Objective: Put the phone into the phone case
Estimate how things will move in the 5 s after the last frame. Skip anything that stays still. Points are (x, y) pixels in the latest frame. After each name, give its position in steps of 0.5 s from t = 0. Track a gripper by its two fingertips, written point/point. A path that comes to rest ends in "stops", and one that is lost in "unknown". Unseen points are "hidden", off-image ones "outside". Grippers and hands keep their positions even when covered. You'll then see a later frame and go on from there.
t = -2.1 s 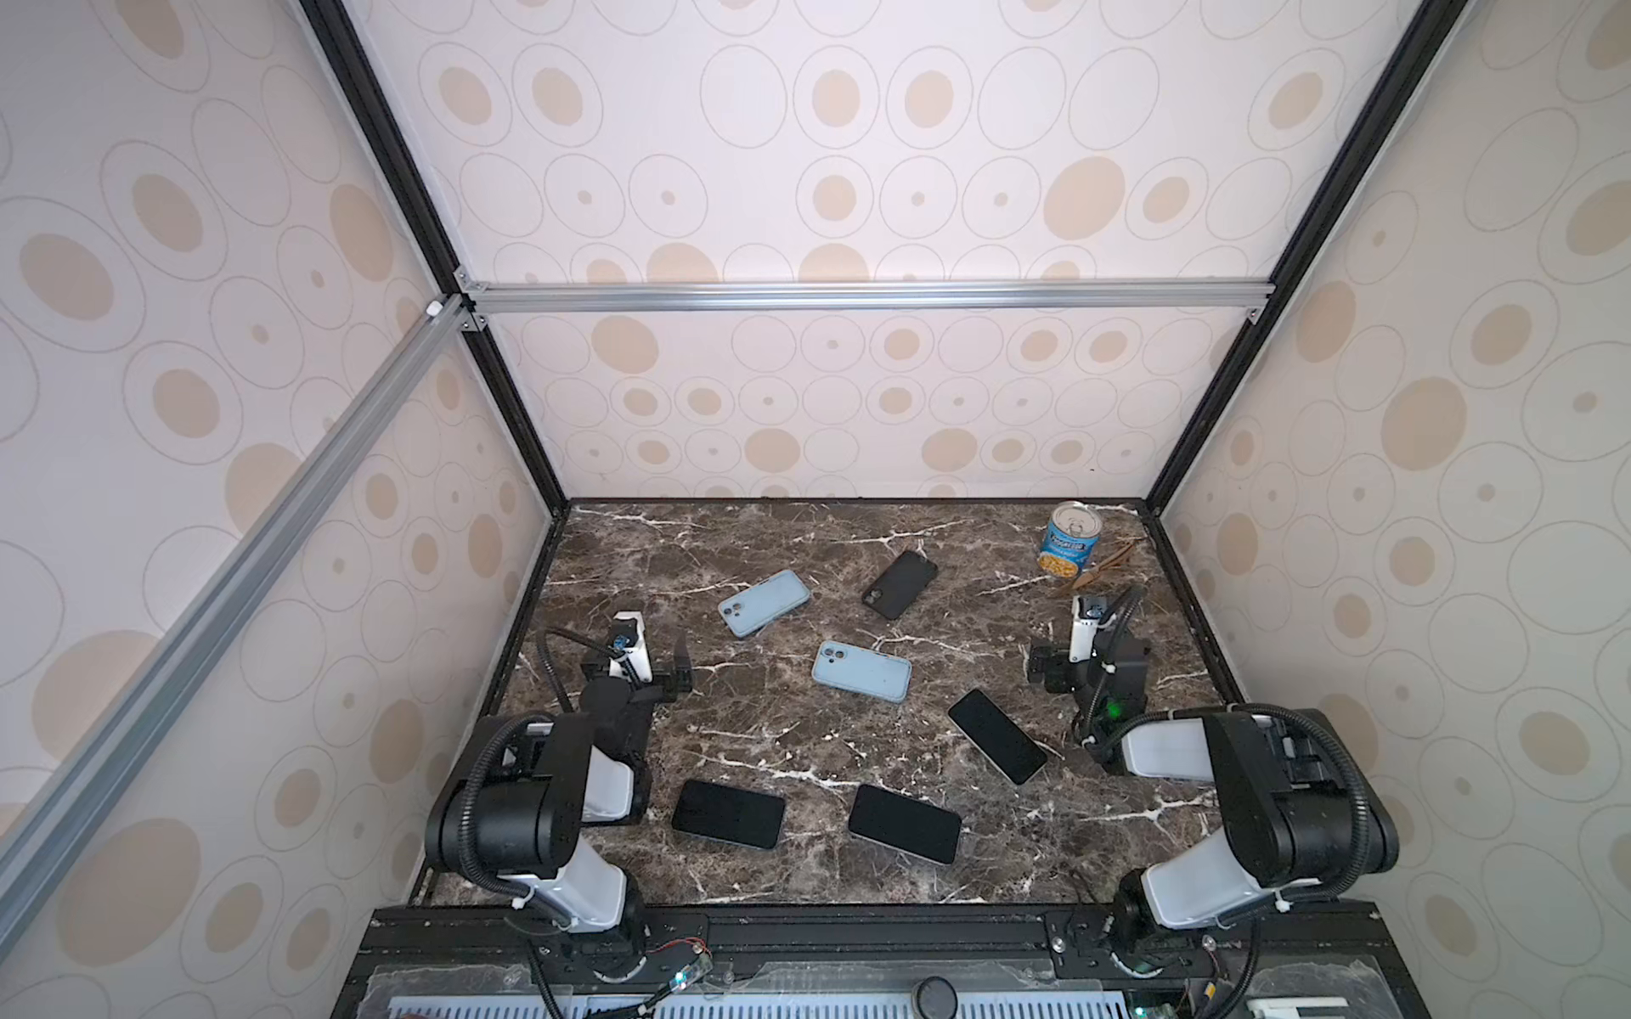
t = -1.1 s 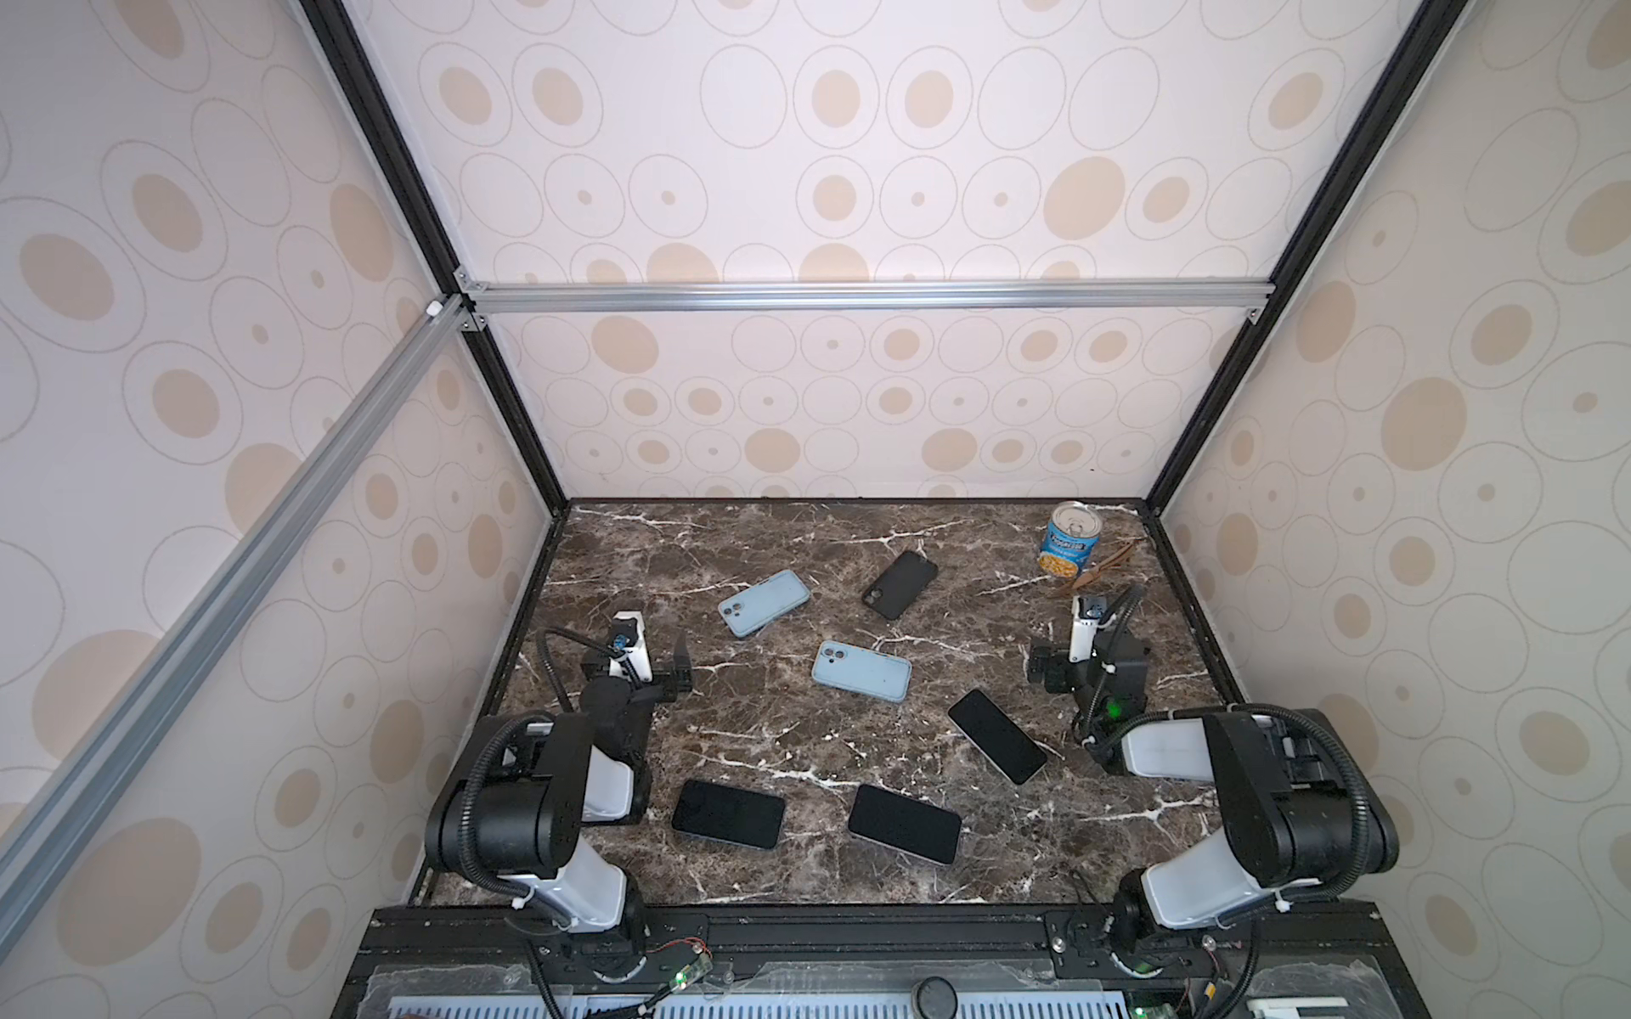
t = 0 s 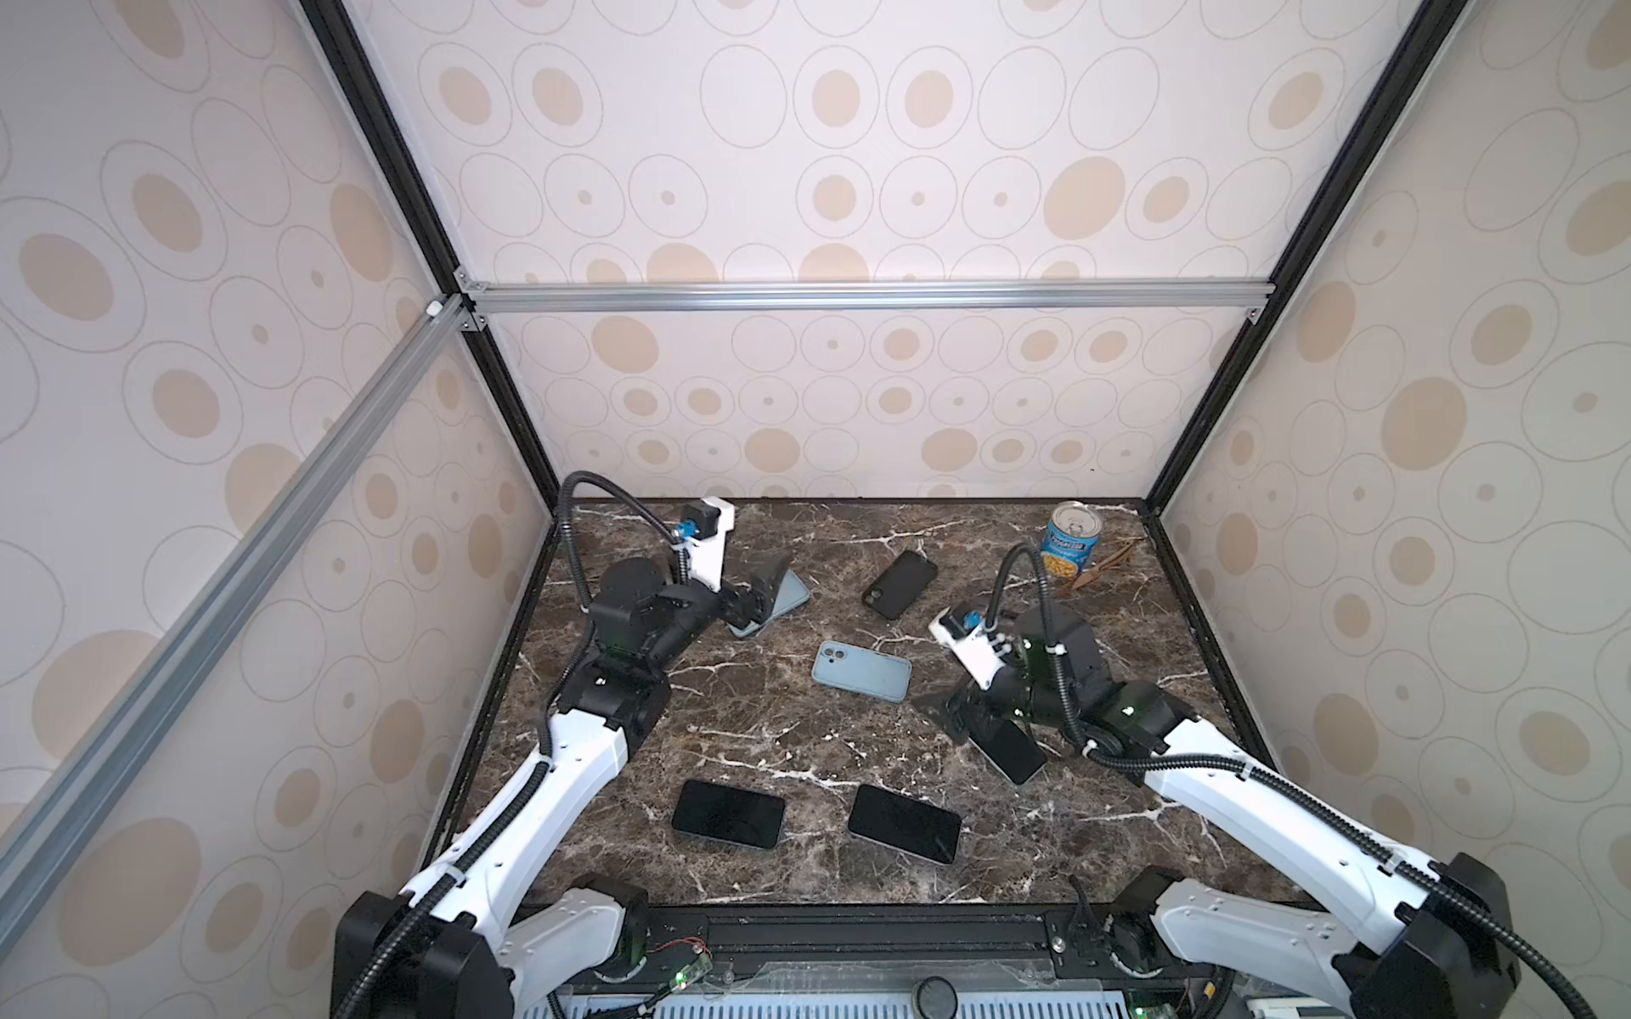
black smartphone: (905, 823) (905, 823) (905, 823) (904, 823) (902, 825) (902, 825) (915, 815) (919, 786) (909, 757) (886, 738) (881, 736)
robot's left gripper: (741, 531)/(790, 556) (778, 634)/(812, 702) (782, 653)/(808, 726) (781, 657)/(807, 729) (777, 657)/(804, 728) (776, 657)/(803, 727) (770, 644)/(803, 709) (739, 615)/(790, 638) (797, 671)/(827, 683) (816, 699)/(841, 705) (820, 707)/(841, 711)
robot's right gripper: (916, 698)/(951, 656) (924, 829)/(928, 760) (917, 856)/(919, 787) (910, 859)/(915, 793) (906, 854)/(911, 795) (906, 847)/(910, 795) (917, 840)/(922, 790) (918, 804)/(929, 756) (908, 779)/(923, 732) (877, 759)/(894, 714) (871, 757)/(888, 712)

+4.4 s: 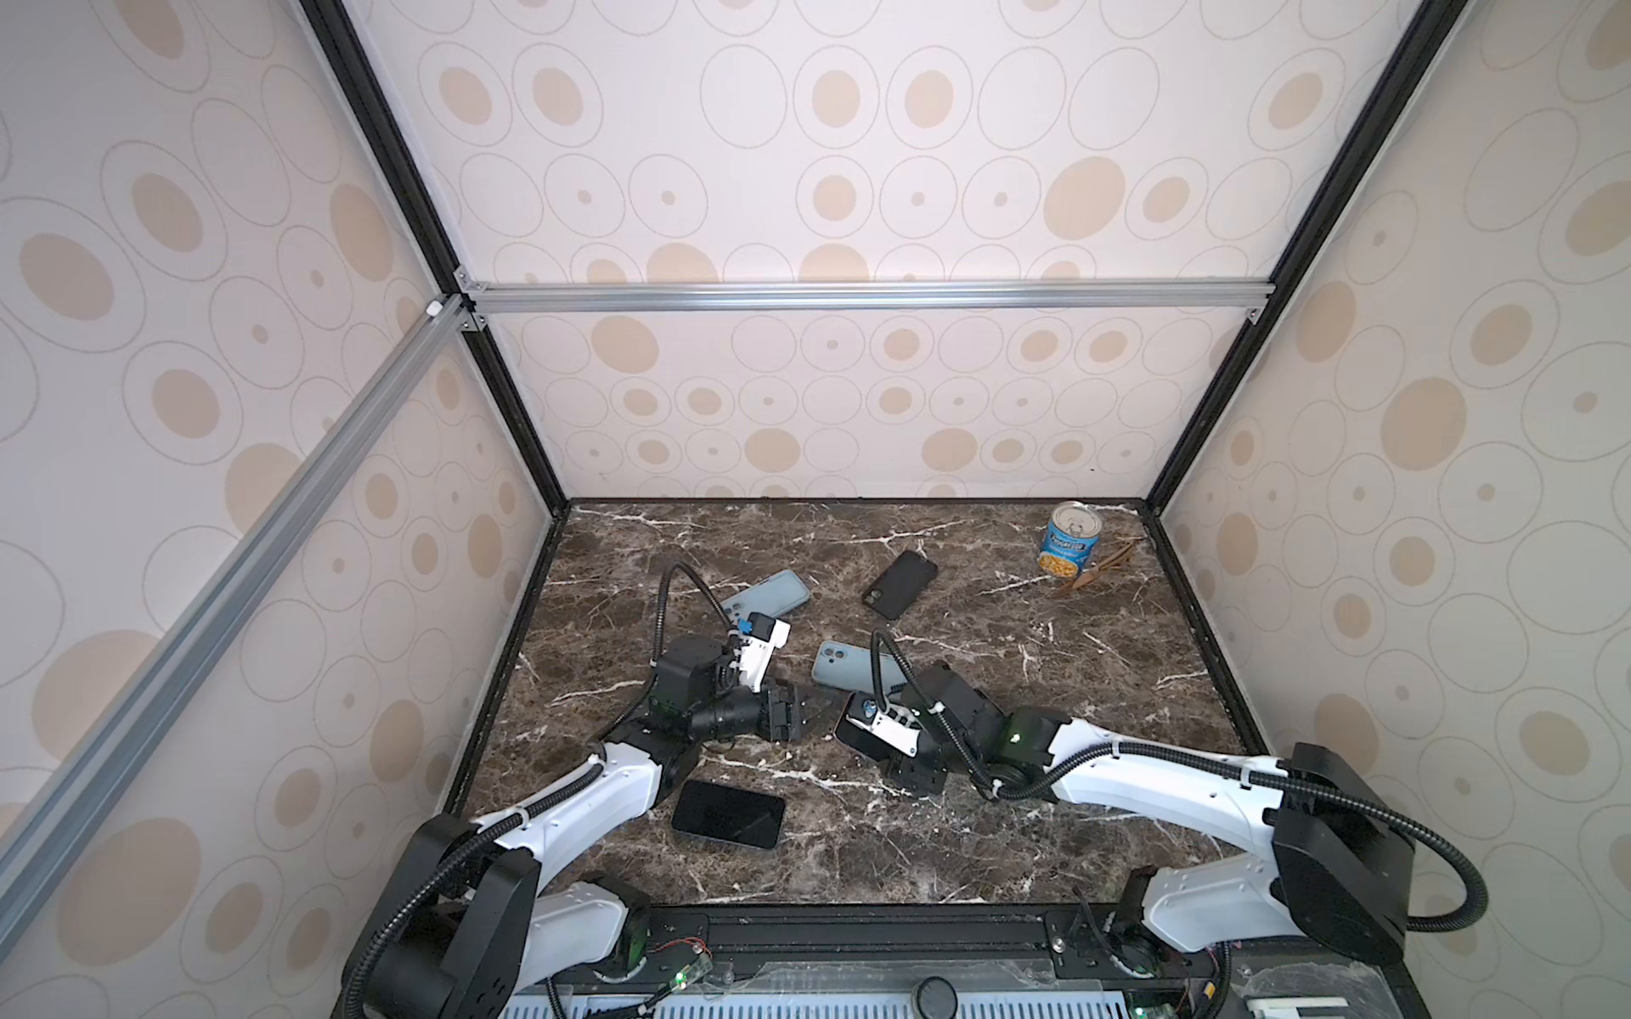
black smartphone: (887, 739) (882, 736) (878, 734) (874, 733) (872, 731) (868, 720) (864, 706) (856, 679) (858, 615) (861, 597) (857, 597)
robot's left gripper: (815, 696)/(840, 702) (819, 707)/(841, 711) (824, 714)/(842, 716) (834, 721)/(843, 721) (840, 720)/(842, 720) (838, 710)/(839, 710) (835, 703)/(837, 703) (826, 679)/(828, 680) (827, 611)/(829, 612) (830, 592)/(832, 593) (819, 600)/(821, 602)
robot's right gripper: (882, 761)/(899, 716) (873, 757)/(890, 713) (867, 755)/(885, 710) (861, 759)/(877, 714) (859, 756)/(874, 710) (853, 747)/(873, 696) (843, 742)/(872, 678) (860, 698)/(902, 638) (922, 622)/(975, 591) (919, 628)/(960, 605) (895, 627)/(929, 599)

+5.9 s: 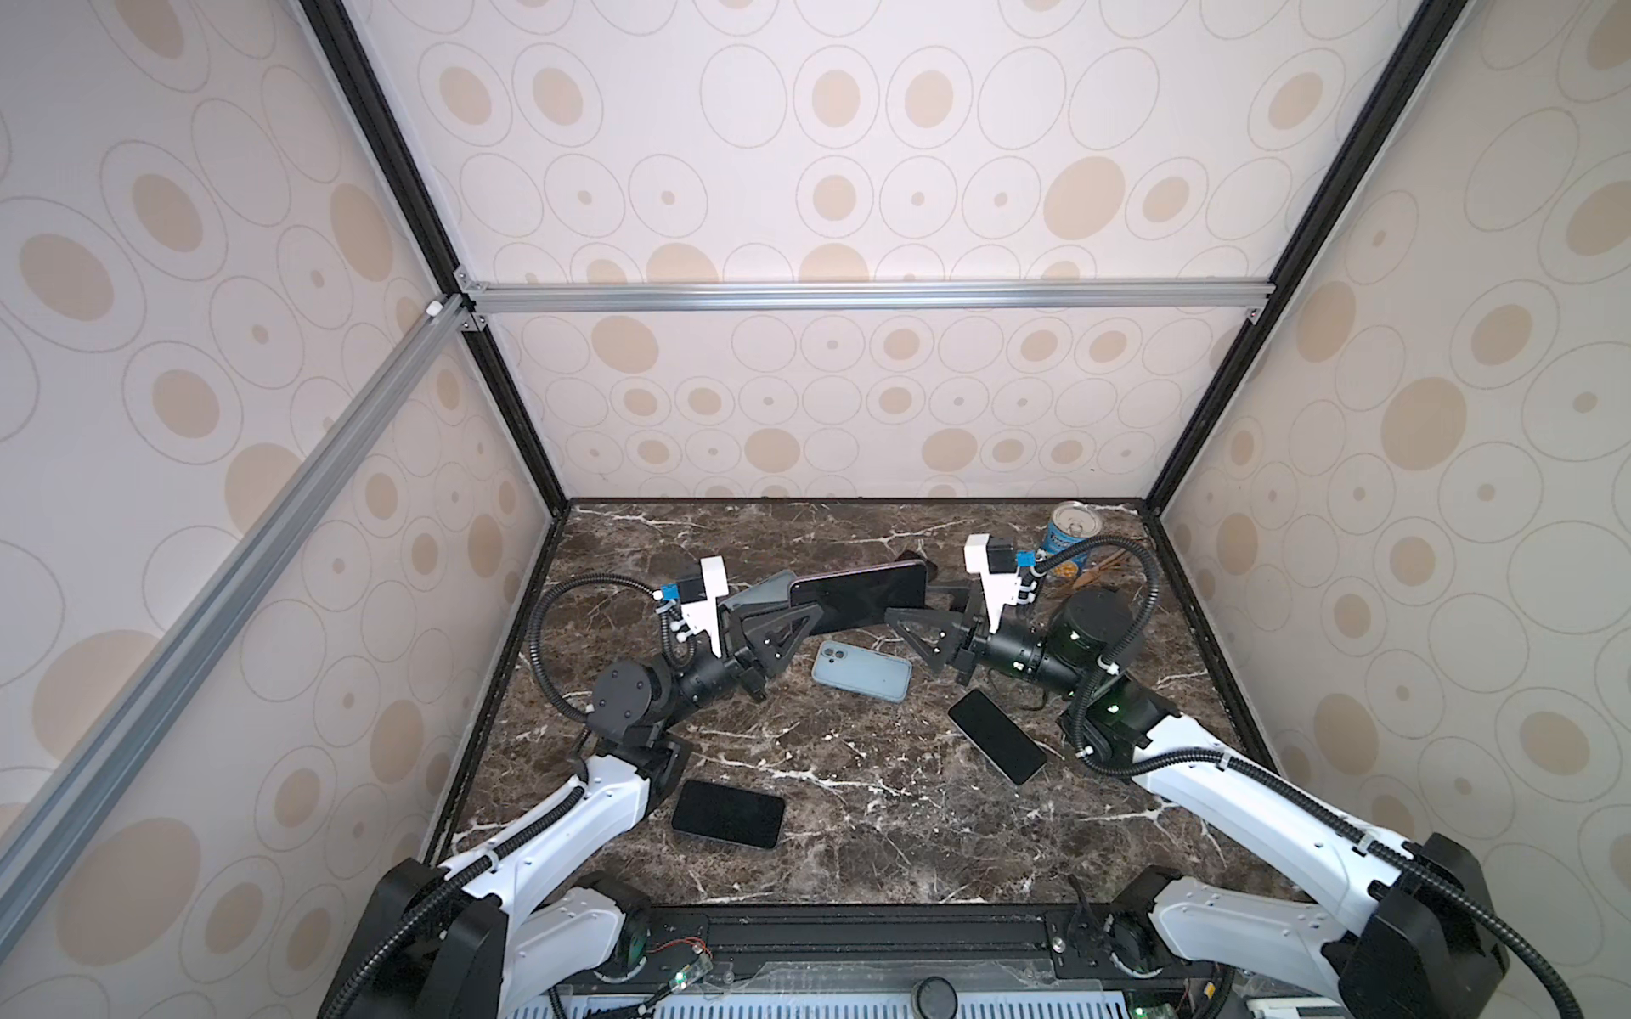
black smartphone: (859, 599) (861, 609) (861, 611) (864, 614) (862, 614) (861, 610) (860, 604) (869, 605) (893, 614) (913, 626) (894, 649)
robot's left gripper: (816, 607)/(817, 610) (816, 616)/(817, 619) (818, 618)/(818, 621) (821, 620)/(822, 623) (818, 618)/(818, 621) (813, 615)/(814, 618) (790, 586)/(797, 599) (760, 567)/(773, 585) (756, 556)/(772, 565) (806, 621)/(824, 617) (814, 668)/(829, 666)
robot's right gripper: (888, 615)/(897, 594) (891, 618)/(893, 604) (893, 621)/(893, 614) (888, 619)/(891, 602) (886, 616)/(886, 610) (888, 617)/(888, 612) (880, 611)/(880, 608) (888, 603)/(890, 600) (911, 606)/(913, 604) (927, 621)/(930, 621) (901, 647)/(903, 647)

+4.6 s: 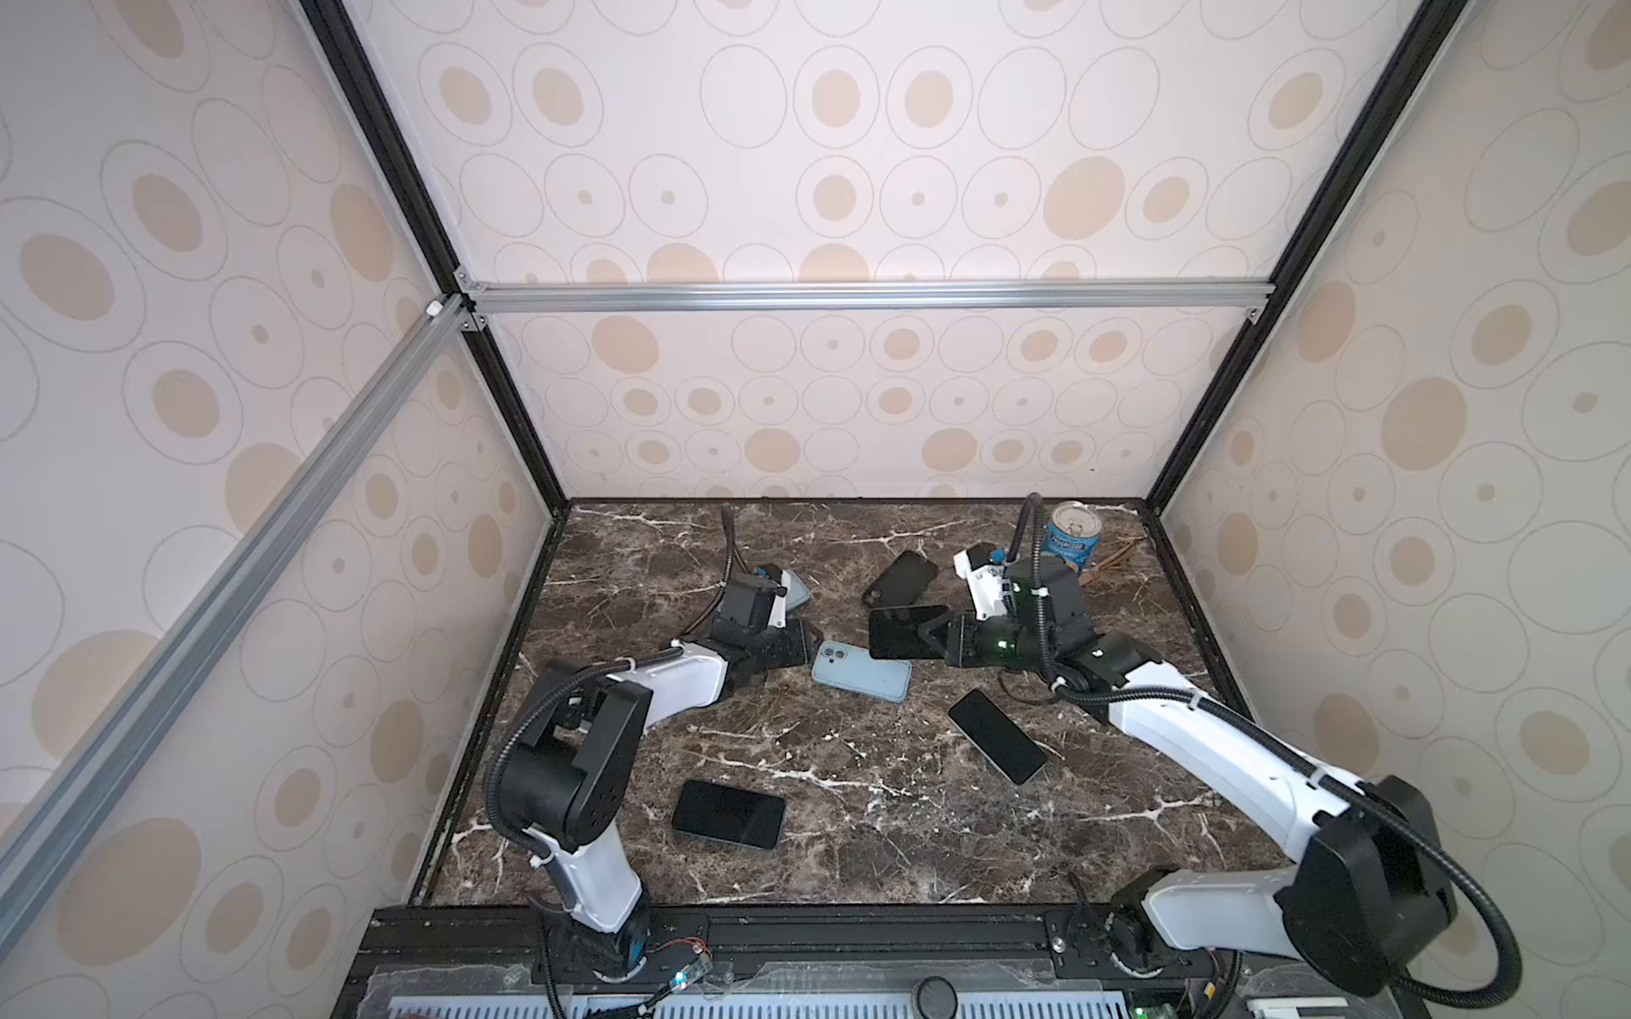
black smartphone: (910, 632) (890, 654) (882, 678) (882, 685) (882, 681) (885, 686) (895, 701) (885, 702) (876, 702) stops
light blue phone case: (861, 670) (870, 681) (876, 704) stops
robot's left gripper: (804, 639)/(822, 635) (817, 670)/(832, 668) (822, 701)/(838, 700) (817, 671)/(835, 671) (813, 695)/(831, 695) (818, 706)/(836, 705) (821, 697)/(830, 696) (826, 700)/(827, 700) (824, 719)/(824, 719) (824, 719)/(827, 719) (826, 710)/(834, 710)
robot's right gripper: (922, 628)/(924, 628) (896, 650)/(899, 650) (889, 676)/(892, 676) (895, 675)/(897, 675) (894, 676)/(896, 676) (893, 681)/(896, 682) (909, 698)/(911, 699) (898, 695)/(900, 696) (888, 698)/(890, 700) stops

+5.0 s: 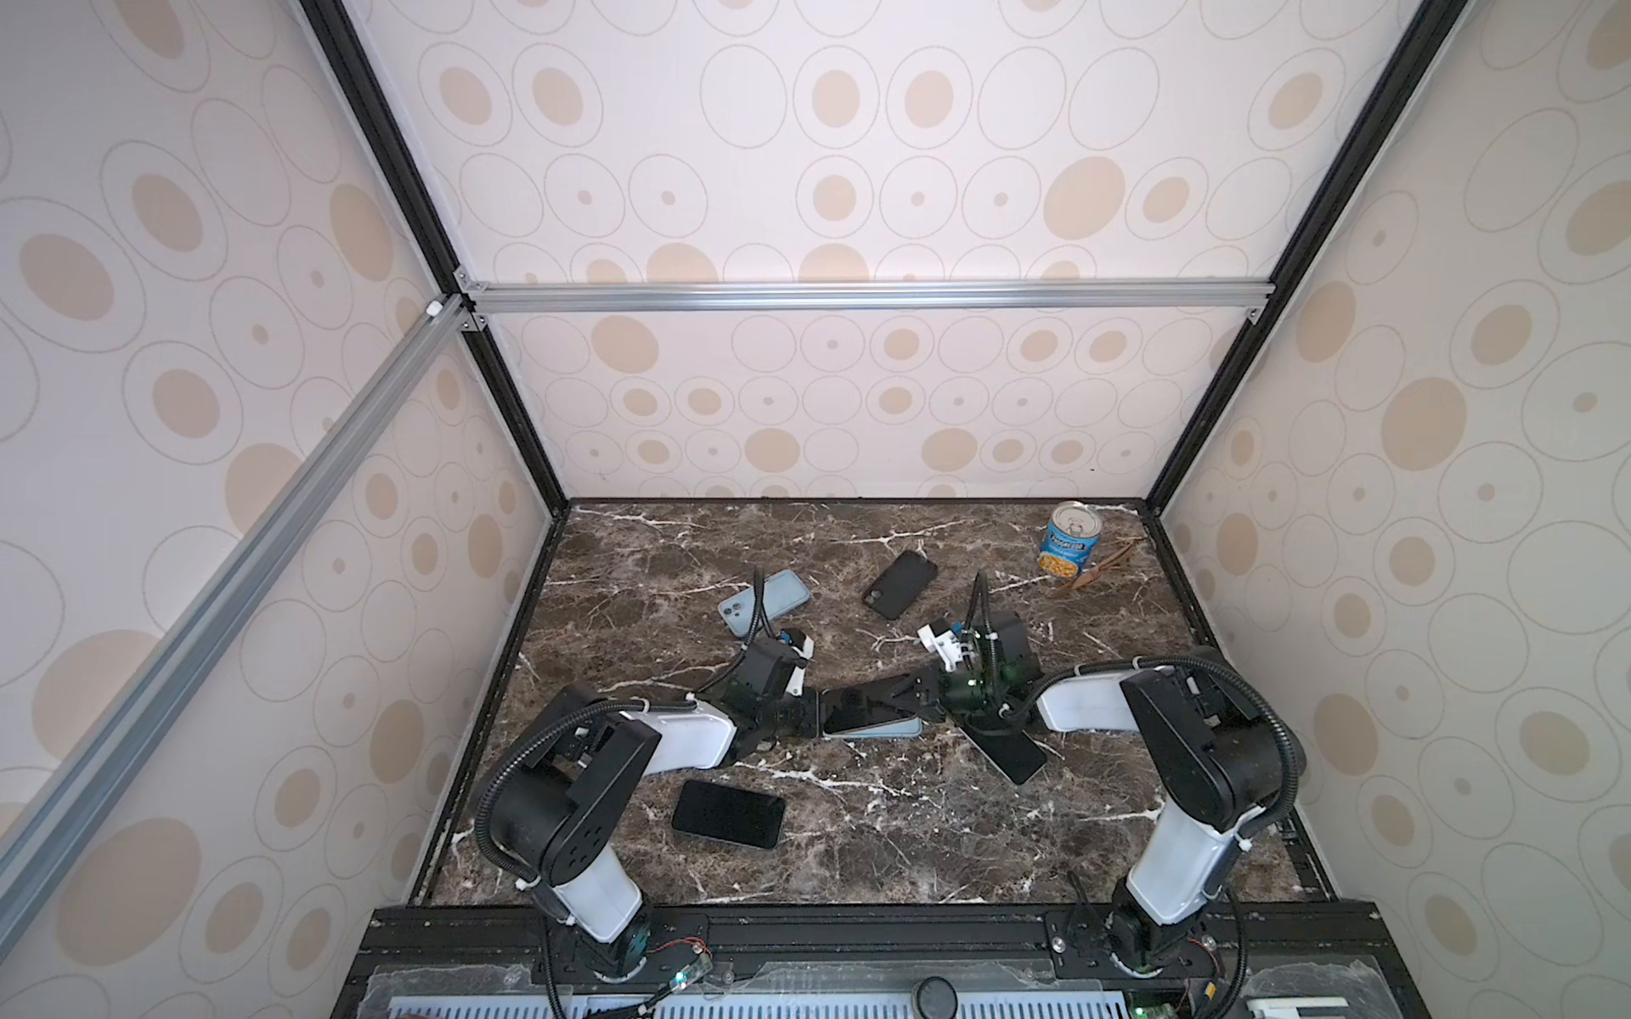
robot's right gripper: (886, 703)/(888, 704) (886, 705)/(887, 707) (887, 707)/(891, 711) (886, 706)/(896, 711) (896, 710)/(912, 717) (908, 712)/(927, 717) (917, 724)/(926, 726) stops

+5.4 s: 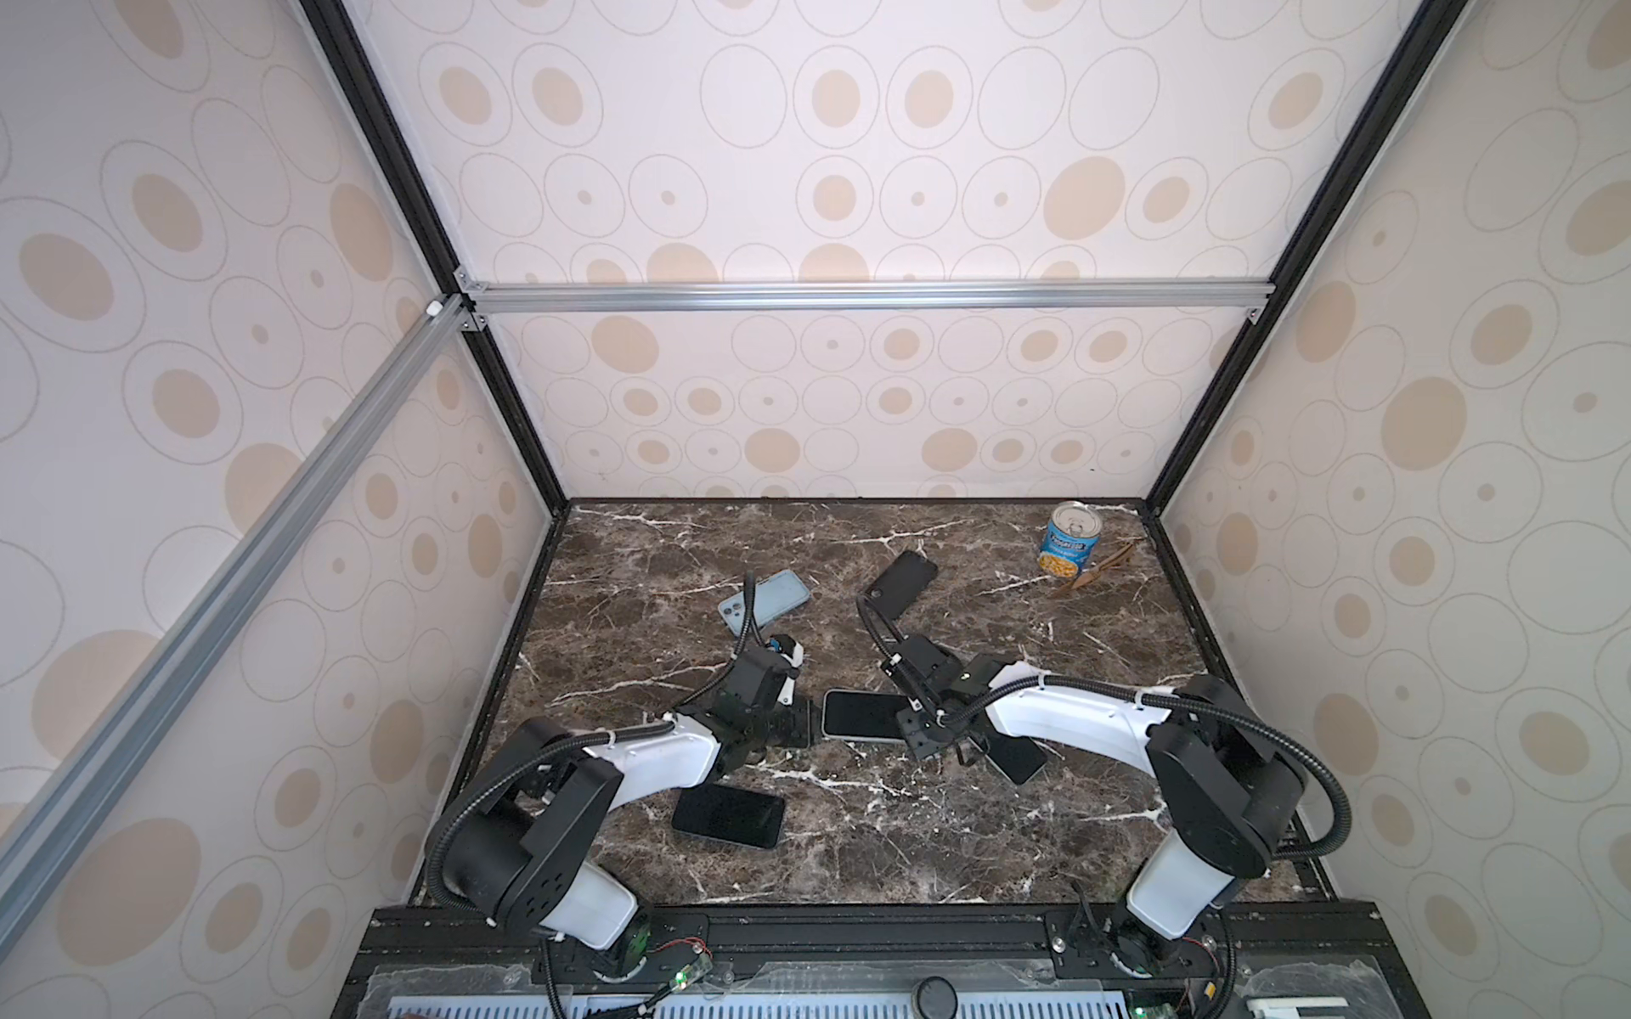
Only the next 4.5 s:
robot's left gripper: (815, 716)/(822, 716) (805, 676)/(819, 677) (806, 673)/(825, 674) (817, 699)/(835, 699) (820, 707)/(836, 707) stops
robot's right gripper: (914, 735)/(935, 725) (917, 710)/(943, 698) (919, 702)/(944, 694) (916, 702)/(925, 701) (915, 701)/(922, 700) (915, 704)/(926, 702) (912, 706)/(922, 705) (913, 706)/(921, 705) (910, 700)/(915, 699) (897, 690)/(903, 689)

